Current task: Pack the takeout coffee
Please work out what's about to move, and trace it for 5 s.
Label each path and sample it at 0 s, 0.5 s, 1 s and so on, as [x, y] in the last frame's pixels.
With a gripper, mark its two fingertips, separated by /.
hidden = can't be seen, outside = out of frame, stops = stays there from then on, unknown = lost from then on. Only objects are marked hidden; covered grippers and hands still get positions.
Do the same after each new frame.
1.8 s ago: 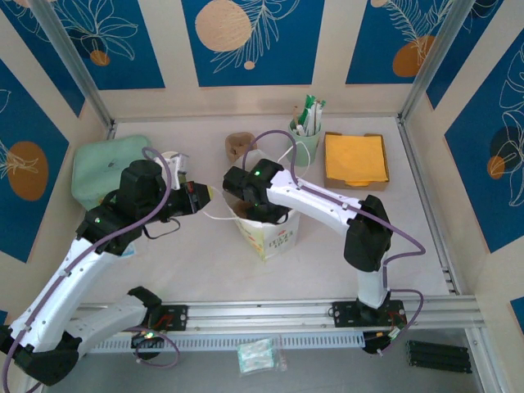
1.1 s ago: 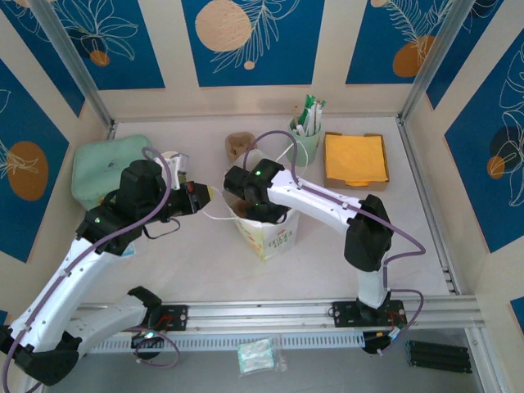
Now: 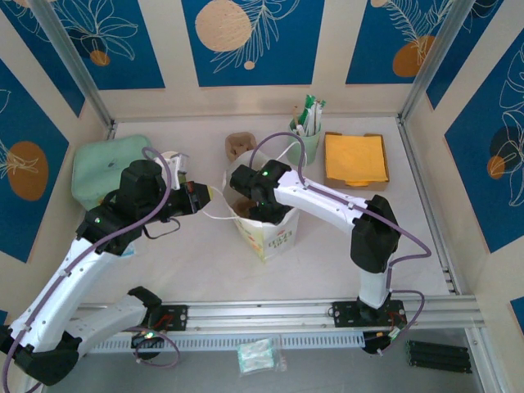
robot's left gripper: [211, 192]/[212, 192] [211, 192]/[212, 192] [211, 192]/[212, 192] [211, 192]/[212, 192] [211, 192]/[212, 192] [212, 193]/[212, 193] [212, 193]/[212, 192] [212, 192]/[213, 192] [212, 192]/[213, 192] [209, 191]/[215, 190] [200, 186]/[217, 184]
robot's right gripper: [265, 231]/[283, 224] [263, 231]/[283, 223] [257, 230]/[282, 220] [253, 228]/[281, 217] [250, 224]/[278, 212] [248, 222]/[277, 210] [250, 216]/[278, 205] [249, 212]/[275, 202] [253, 217]/[277, 206] [253, 220]/[278, 208] [255, 213]/[280, 202]

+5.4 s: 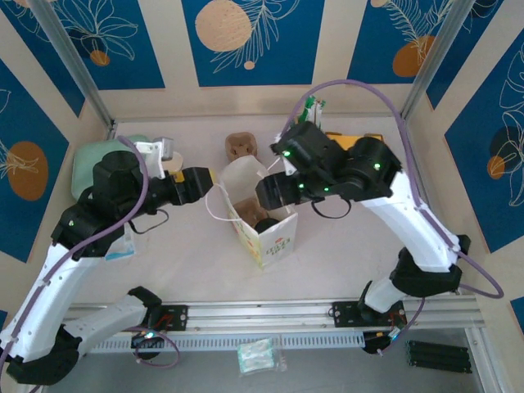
robot's left gripper: [191, 175]/[213, 173] [197, 157]/[223, 154] [217, 135]/[244, 134] [227, 135]/[254, 132] [227, 134]/[254, 132] [226, 134]/[254, 132] [226, 134]/[254, 132] [226, 134]/[253, 132] [225, 133]/[252, 132] [221, 135]/[249, 135] [215, 134]/[243, 134]
robot's right gripper: [265, 195]/[291, 186] [296, 149]/[322, 152] [312, 128]/[332, 137] [303, 126]/[319, 135] [296, 124]/[310, 131] [296, 125]/[308, 131] [299, 126]/[307, 129] [305, 126]/[305, 126] [310, 114]/[310, 114] [315, 102]/[315, 102] [319, 96]/[319, 96]

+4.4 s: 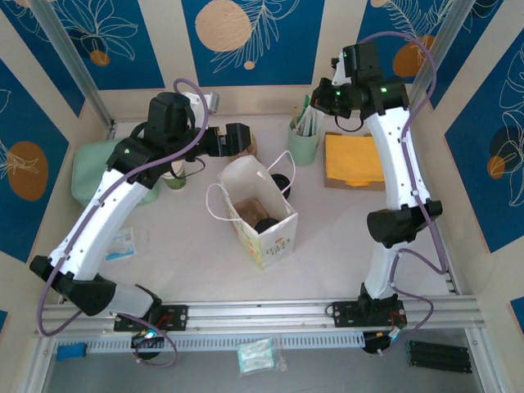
white wrapped straw: [314, 124] [314, 124] [314, 124] [314, 124] [314, 125] [314, 124] [314, 123] [312, 115] [310, 107] [308, 99] [291, 134]
robot's left gripper: [222, 135]/[250, 135] [215, 134]/[243, 134] [215, 135]/[243, 135] [215, 135]/[243, 135] [215, 135]/[243, 135] [215, 135]/[243, 135] [215, 135]/[243, 135] [215, 135]/[243, 135] [215, 136]/[243, 136] [215, 140]/[243, 140] [208, 155]/[235, 155]
robot's right gripper: [314, 102]/[315, 102] [319, 96]/[319, 96] [321, 102]/[321, 102] [322, 104]/[322, 104] [312, 117]/[312, 117] [306, 113]/[317, 119] [308, 113]/[318, 118] [310, 117]/[312, 118] [314, 109]/[314, 109] [328, 93]/[328, 93] [330, 103]/[330, 103]

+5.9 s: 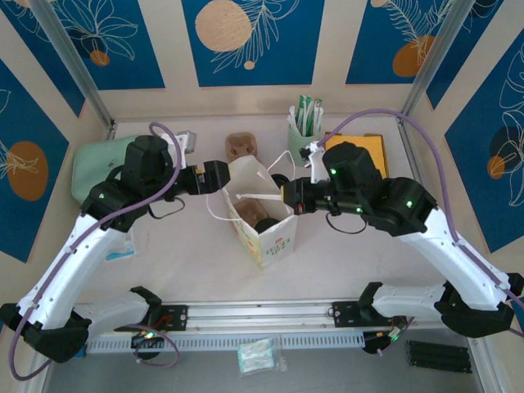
white wrapped straw: [261, 196] [255, 202] [249, 208] hidden hidden hidden hidden hidden hidden hidden hidden
robot's left gripper: [203, 173]/[229, 170] [204, 173]/[230, 170] [206, 172]/[231, 169] [208, 171]/[234, 168] [222, 155]/[247, 154] [263, 147]/[289, 151] [305, 150]/[332, 159] [313, 157]/[341, 167] stops
robot's right gripper: [283, 191]/[283, 191] [261, 190]/[261, 190] [248, 192]/[249, 192] [245, 192]/[260, 187] [293, 155]/[313, 158] [333, 154]/[347, 170] [355, 168]/[362, 187] [357, 177]/[360, 190] [356, 180]/[358, 189] [354, 178]/[356, 185] [354, 177]/[355, 183]

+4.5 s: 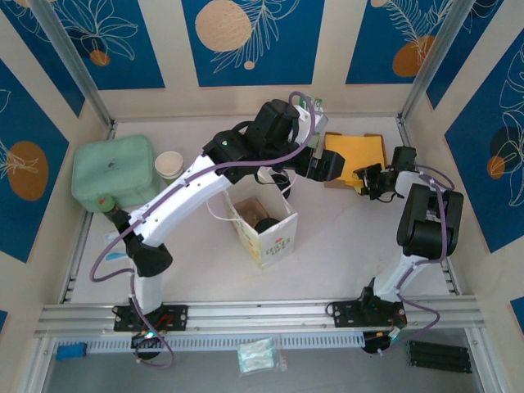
orange napkin: [355, 158] [354, 158] [354, 157] [354, 158] [354, 159] [354, 159] [354, 159] [357, 150] [356, 138] [332, 122] [293, 124]
robot's left gripper: [315, 158]/[342, 168] [315, 158]/[343, 168] [315, 158]/[343, 168] [316, 158]/[343, 168] [316, 159]/[344, 169] [316, 159]/[344, 169] [316, 159]/[344, 169] [315, 156]/[342, 167] [291, 139]/[321, 150] [236, 128]/[267, 131] [200, 124]/[229, 118]
robot's right gripper: [354, 178]/[356, 185] [354, 177]/[355, 183] [355, 178]/[355, 178] [359, 166]/[359, 166] [354, 185]/[355, 189] [353, 182]/[354, 190] [354, 182]/[354, 183] [372, 144]/[372, 144] [375, 120]/[375, 120] [350, 103]/[350, 103] [305, 104]/[305, 104]

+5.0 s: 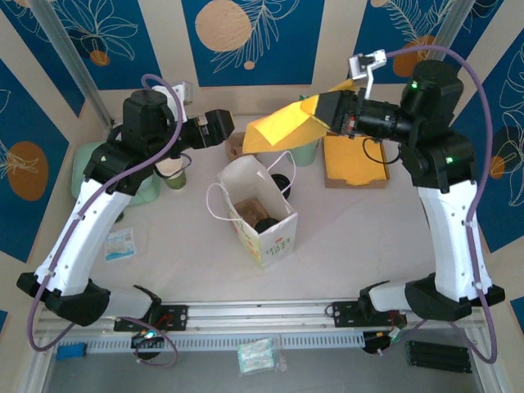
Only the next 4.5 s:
orange napkin: [293, 124] [252, 137] [241, 154] [245, 160] [250, 166] [252, 169] [252, 177] [252, 191] [255, 195] [255, 197]
robot's left gripper: [200, 124]/[229, 118] [197, 147]/[224, 143] [208, 166]/[230, 162] [215, 170]/[235, 166] [230, 178]/[250, 177] [240, 183]/[261, 184] [244, 176]/[261, 178] [245, 175]/[262, 178] [236, 174]/[255, 176] [210, 174]/[238, 174]
robot's right gripper: [304, 104]/[304, 104] [257, 115]/[257, 115] [240, 129]/[240, 129] [238, 143]/[238, 143] [249, 141]/[249, 141] [253, 147]/[253, 147] [252, 151]/[256, 153] [250, 150]/[259, 154] [247, 153]/[258, 157] [238, 166]/[250, 169]

